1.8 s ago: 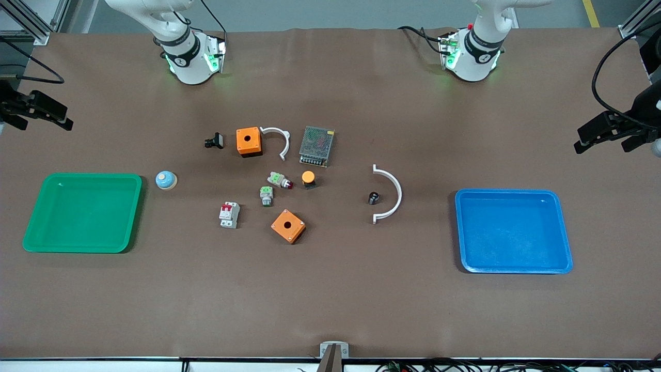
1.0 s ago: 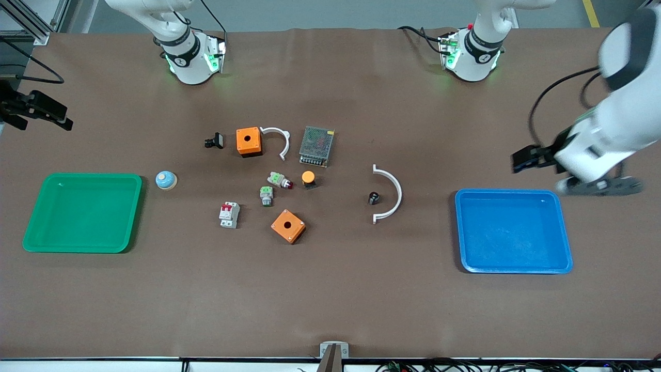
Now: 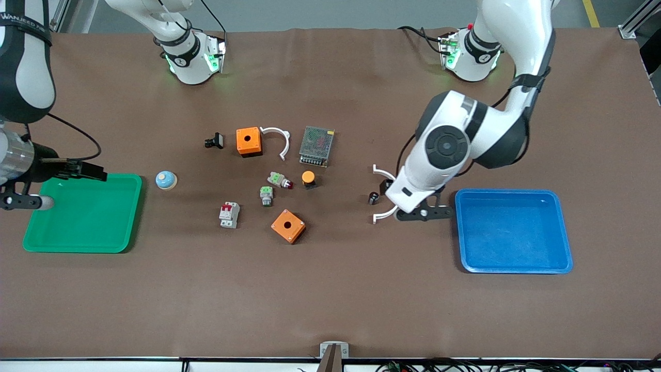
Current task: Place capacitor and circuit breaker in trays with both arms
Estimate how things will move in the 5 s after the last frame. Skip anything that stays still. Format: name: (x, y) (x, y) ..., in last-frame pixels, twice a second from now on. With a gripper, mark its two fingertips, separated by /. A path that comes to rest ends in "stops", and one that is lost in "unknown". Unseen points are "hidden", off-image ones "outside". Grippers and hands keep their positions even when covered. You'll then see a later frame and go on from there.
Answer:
white and red circuit breaker: (229, 215) (229, 215) (229, 215) (229, 215) (229, 215) (228, 216) (197, 219) (141, 224) (115, 218) (90, 212) (84, 211)
robot's left gripper: (388, 193)/(421, 191) (361, 196)/(390, 195) (358, 200)/(385, 199) (360, 193)/(384, 193) (362, 195)/(379, 195) (365, 197)/(378, 197) (368, 199)/(378, 199) (382, 205)/(392, 205) (422, 209)/(434, 208) (463, 219)/(474, 219) (496, 225)/(507, 224)
robot's right gripper: (71, 177)/(106, 178) (145, 198)/(176, 204) (189, 211)/(217, 218) (211, 212)/(237, 219) (217, 214)/(242, 220) (219, 214)/(240, 218) (215, 216)/(226, 218) (131, 219)/(142, 221) (74, 208)/(86, 208) (78, 209)/(89, 209) (82, 211)/(93, 211)

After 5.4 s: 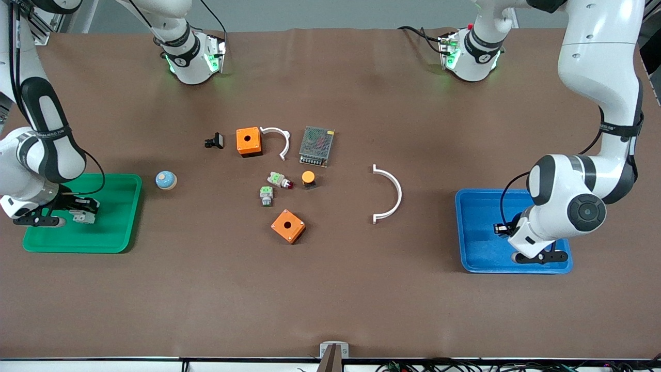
robot's left gripper: (500, 232)/(510, 231) (500, 232)/(511, 231) (505, 229)/(515, 228) (505, 227)/(515, 226) (501, 231)/(521, 229) (513, 221)/(545, 218) (538, 190)/(575, 187) (562, 151)/(603, 148) (574, 145)/(617, 142) (583, 136)/(628, 134) (582, 140)/(627, 137)
robot's right gripper: (83, 211)/(95, 211) (79, 211)/(96, 211) (60, 215)/(87, 214) (73, 206)/(104, 208) (73, 190)/(107, 191) (58, 178)/(95, 179) (55, 179)/(93, 180) (50, 178)/(88, 179) (40, 163)/(79, 164) (32, 138)/(72, 139) (25, 130)/(66, 130)

